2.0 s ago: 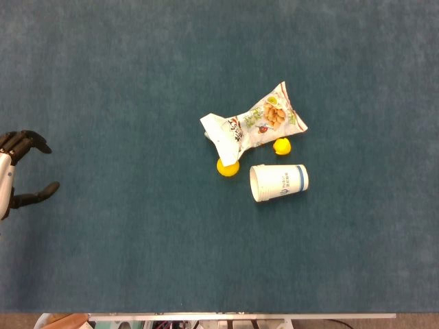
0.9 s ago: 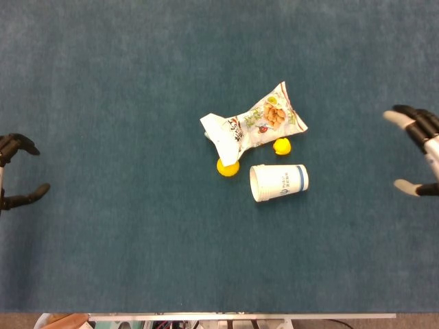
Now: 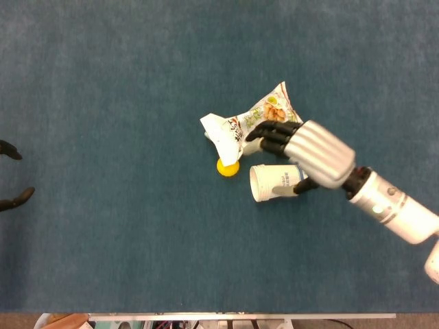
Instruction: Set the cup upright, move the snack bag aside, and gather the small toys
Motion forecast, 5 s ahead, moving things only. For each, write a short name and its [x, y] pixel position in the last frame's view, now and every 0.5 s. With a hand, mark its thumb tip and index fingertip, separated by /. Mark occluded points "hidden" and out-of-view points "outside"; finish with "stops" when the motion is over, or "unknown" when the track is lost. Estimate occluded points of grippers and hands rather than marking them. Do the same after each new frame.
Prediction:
white paper cup: [279, 182] [279, 182] [282, 182] [317, 187] [357, 196] [368, 212] [369, 217] stops
left robot hand: [32, 189]/[21, 158] [30, 190]/[17, 159] [25, 191]/[11, 160] [28, 189]/[14, 158] [36, 188]/[23, 156] [37, 187]/[25, 156] [36, 187]/[23, 156] [30, 187]/[17, 156] [28, 187]/[15, 156] [22, 189]/[8, 159] [16, 192]/[2, 162]
right robot hand: [274, 191]/[244, 152] [254, 212]/[219, 180] [261, 217]/[227, 188] [300, 215]/[270, 185] [360, 244]/[332, 209] [381, 237]/[358, 197] [354, 198]/[336, 159] [304, 155]/[282, 121] [280, 137]/[253, 109] [269, 139]/[241, 113] [267, 147]/[240, 124]

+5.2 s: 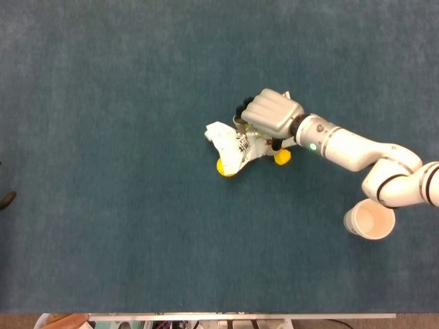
white snack bag: [256, 135] [261, 136] [272, 129] [322, 145] [381, 173] [397, 178] [400, 182] stops
yellow toy chick: [282, 156] [286, 165] stops
left robot hand: [14, 193]/[0, 163] [16, 193]/[1, 163] [17, 190]/[2, 160] [24, 184]/[10, 153] [29, 181]/[16, 150] [27, 184]/[13, 154] [27, 185]/[12, 155] [23, 185]/[8, 155] [17, 187]/[2, 158] [12, 190]/[0, 160] [11, 191]/[0, 161]
right robot hand: [269, 151]/[242, 131] [266, 143]/[248, 129] [279, 139]/[263, 122] [332, 159]/[316, 137] [395, 189]/[381, 163] [415, 193]/[401, 167] [417, 192]/[399, 154] [387, 174]/[361, 125] [326, 157]/[300, 130] [306, 173]/[276, 150] [306, 178]/[278, 157]

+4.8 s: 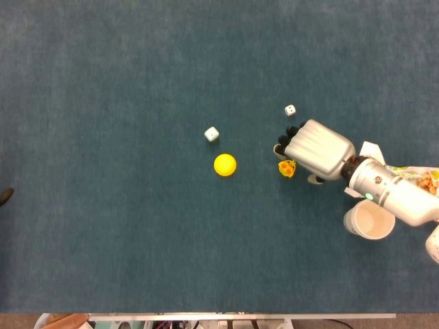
white paper cup: [370, 219] [370, 219] [370, 219] [370, 219] [370, 219] [370, 219] [370, 219] [362, 208] [367, 213] [370, 217] [370, 218]
yellow toy chick: [287, 168] [287, 168] [287, 168] [287, 168] [287, 168] [289, 171] [280, 166] [254, 160] [254, 147] [255, 141] [255, 141]
right robot hand: [309, 179]/[281, 157] [301, 177]/[273, 157] [298, 178]/[271, 159] [296, 177]/[273, 160] [297, 177]/[278, 161] [296, 176]/[283, 164] [286, 173]/[274, 159] [264, 167]/[244, 150] [268, 159]/[232, 126] [284, 146]/[247, 109] [303, 131]/[273, 97]

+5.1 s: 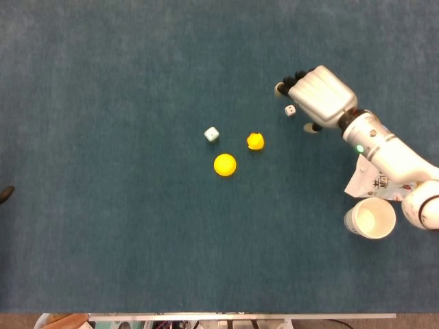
small white die: [290, 110] [290, 110] [290, 110] [290, 110] [290, 110] [292, 113] [292, 114] [275, 118] [252, 132] [242, 144] [240, 154]
left robot hand: [13, 188]/[0, 158] [10, 189]/[0, 160] [8, 192]/[0, 162] [7, 194]/[0, 164] stops
right robot hand: [306, 127]/[278, 95] [302, 124]/[280, 100] [302, 119]/[283, 97] [297, 119]/[280, 101] [296, 119]/[284, 106] [296, 118]/[287, 109] [296, 119]/[287, 110] [280, 122]/[271, 113] [257, 136]/[248, 127] [250, 144]/[235, 131] [257, 141]/[219, 112]

